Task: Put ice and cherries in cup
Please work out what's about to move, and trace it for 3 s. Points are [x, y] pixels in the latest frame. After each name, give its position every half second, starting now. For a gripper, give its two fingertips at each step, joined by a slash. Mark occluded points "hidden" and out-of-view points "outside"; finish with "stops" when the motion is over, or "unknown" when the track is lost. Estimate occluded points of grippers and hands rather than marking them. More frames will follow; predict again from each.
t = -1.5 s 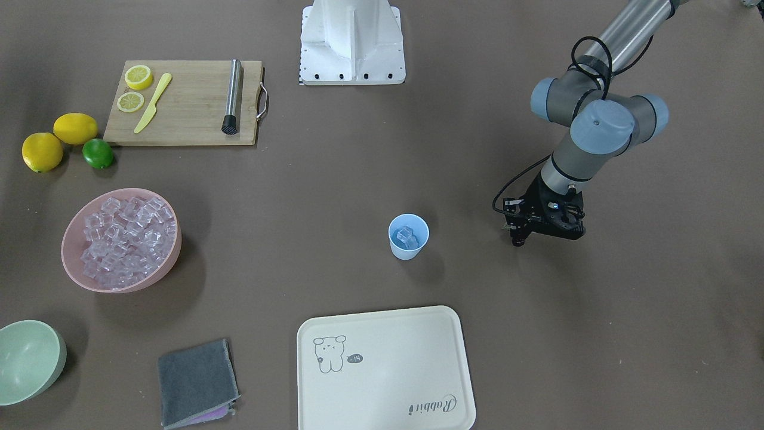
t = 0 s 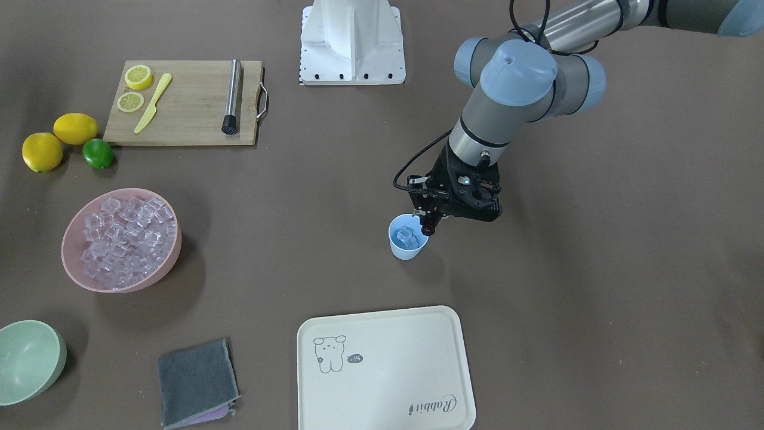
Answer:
pair of dark cherries: [429, 226] [414, 227] [407, 236] [406, 242] stops
black robot gripper: [426, 221]/[432, 222] [411, 218]/[429, 221] [420, 223]/[458, 230] [494, 221]/[539, 231] [616, 207]/[652, 221] [737, 193]/[763, 210] outside

